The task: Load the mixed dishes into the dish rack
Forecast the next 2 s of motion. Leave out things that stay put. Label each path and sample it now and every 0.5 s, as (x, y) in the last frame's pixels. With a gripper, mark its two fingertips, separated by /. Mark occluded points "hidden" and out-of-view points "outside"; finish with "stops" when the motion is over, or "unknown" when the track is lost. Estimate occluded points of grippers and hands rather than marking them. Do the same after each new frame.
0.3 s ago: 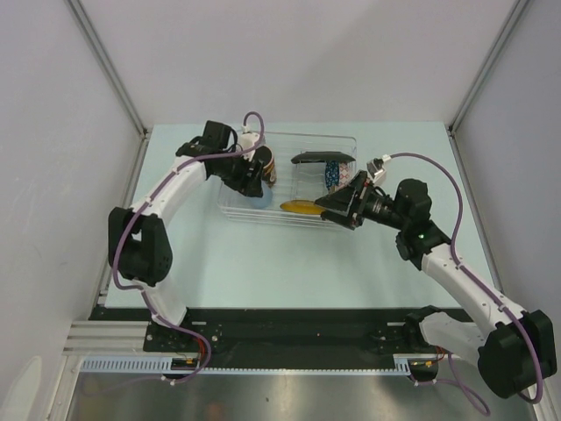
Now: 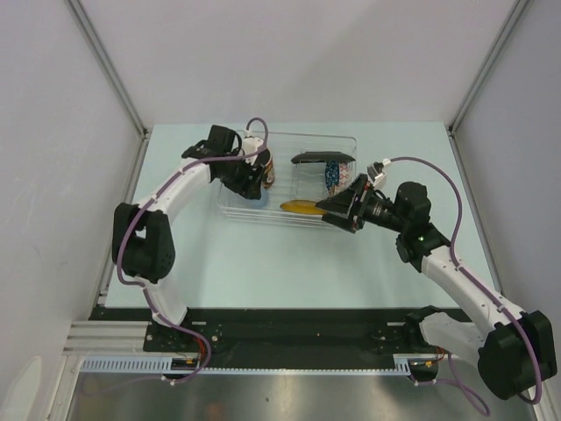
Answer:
robot's left gripper: (244, 187)/(260, 196) (243, 191)/(259, 201) (244, 192)/(260, 203) (238, 181)/(260, 197) (207, 165)/(235, 175)
robot's right gripper: (316, 205)/(322, 216) (317, 205)/(323, 217) (318, 207)/(324, 219) (319, 209)/(325, 220) (330, 194)/(351, 198)

